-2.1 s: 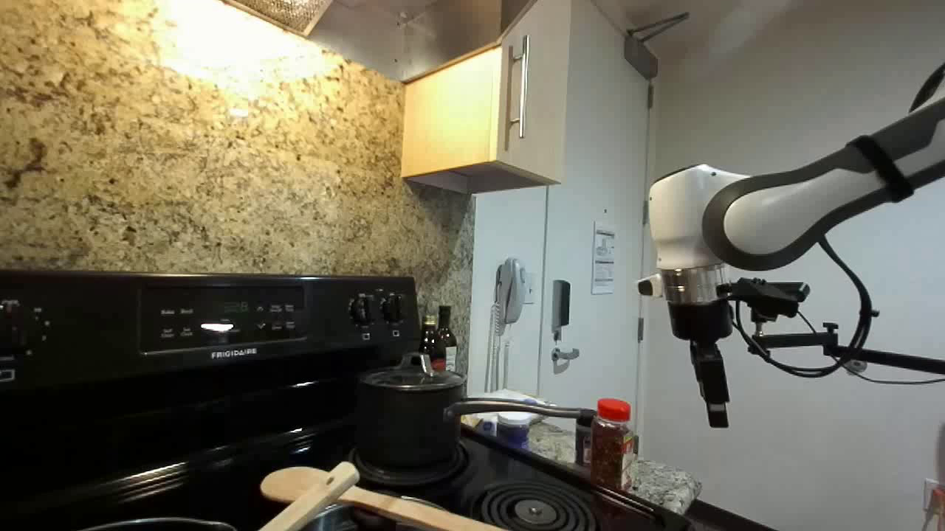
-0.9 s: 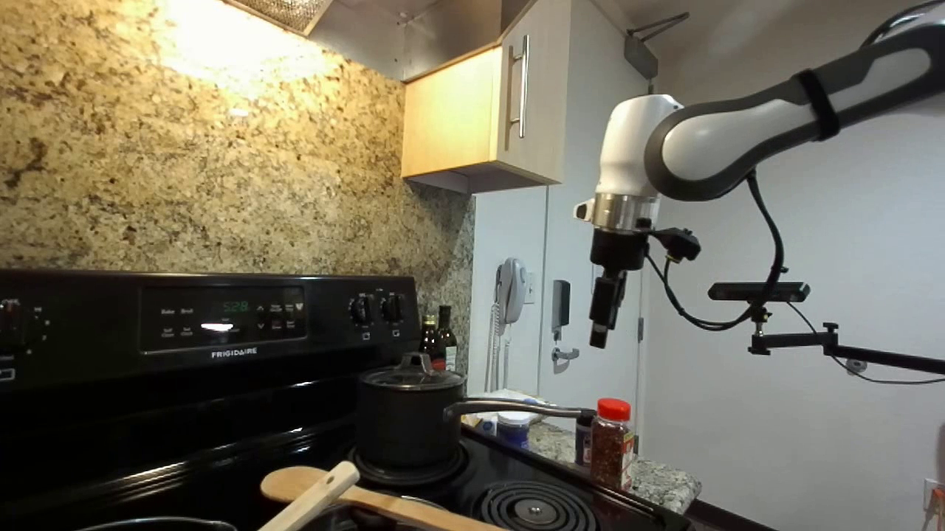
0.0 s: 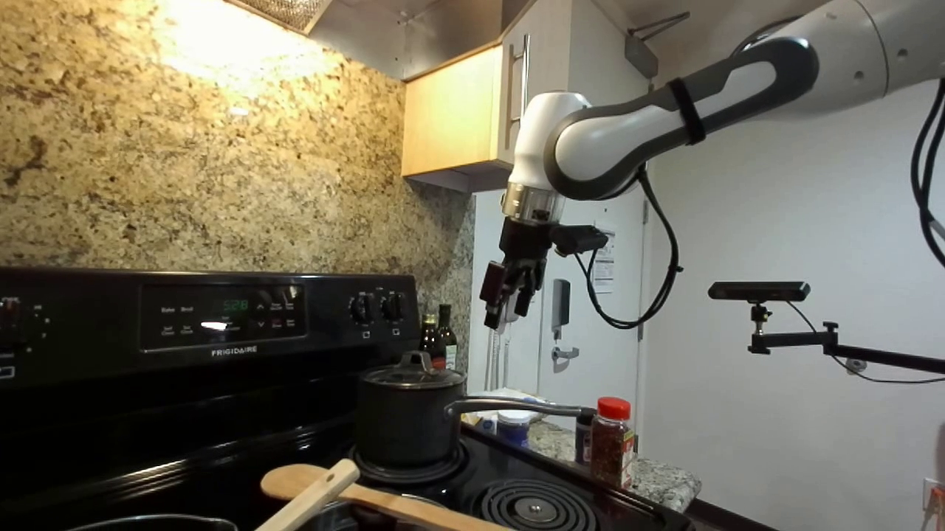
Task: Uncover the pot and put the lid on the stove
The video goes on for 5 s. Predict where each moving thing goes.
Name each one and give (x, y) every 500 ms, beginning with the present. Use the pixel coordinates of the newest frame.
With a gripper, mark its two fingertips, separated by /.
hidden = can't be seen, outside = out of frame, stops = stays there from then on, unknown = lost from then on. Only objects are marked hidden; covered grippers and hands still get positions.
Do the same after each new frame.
glass pot lid: (412, 378) (412, 378) (412, 378) (412, 378) (412, 378) (412, 378) (412, 378) (415, 376) (424, 372) (418, 359) (433, 327)
gripper: (519, 316)/(492, 328) (505, 314)/(474, 325) (464, 315)/(424, 324) (453, 340)/(410, 351) (440, 343)/(398, 355) (445, 345)/(403, 357) (440, 355)/(398, 370) (428, 361)/(404, 369) (431, 359)/(421, 361) (426, 349)/(416, 350) (435, 304)/(425, 305)

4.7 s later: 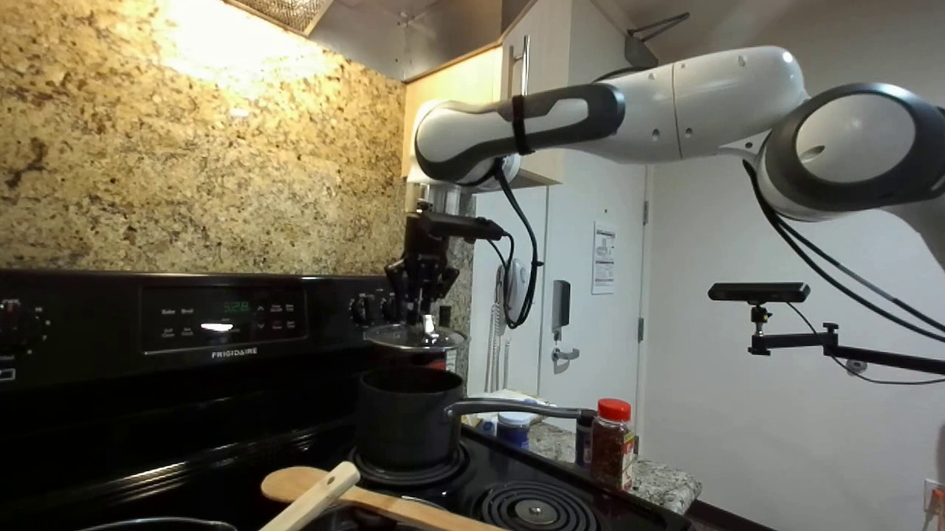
glass pot lid: (415, 335) (450, 325) (515, 375) (526, 390) (540, 422) (554, 481) (533, 500) (537, 503) stops
gripper: (423, 323)/(413, 324) (455, 309)/(445, 310) (514, 356)/(504, 359) (536, 368)/(527, 372) (533, 395)/(524, 398) (551, 456)/(541, 459) (535, 477)/(524, 480) (538, 481)/(527, 484) (542, 484)/(531, 488) (545, 481)/(528, 488) (551, 463)/(513, 477)

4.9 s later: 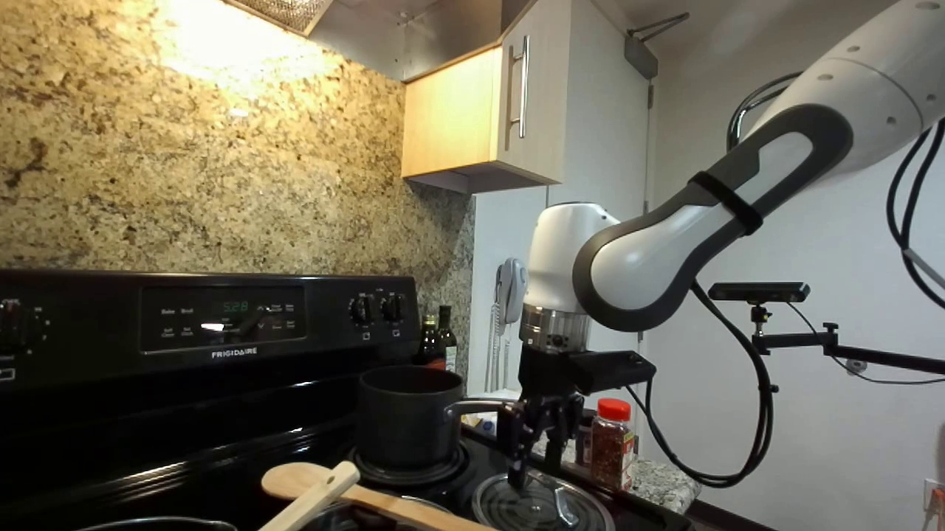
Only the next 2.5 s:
gripper: (550, 472)/(517, 485) (569, 427)/(525, 440) (629, 382)/(590, 396) (658, 363)/(625, 378) stops

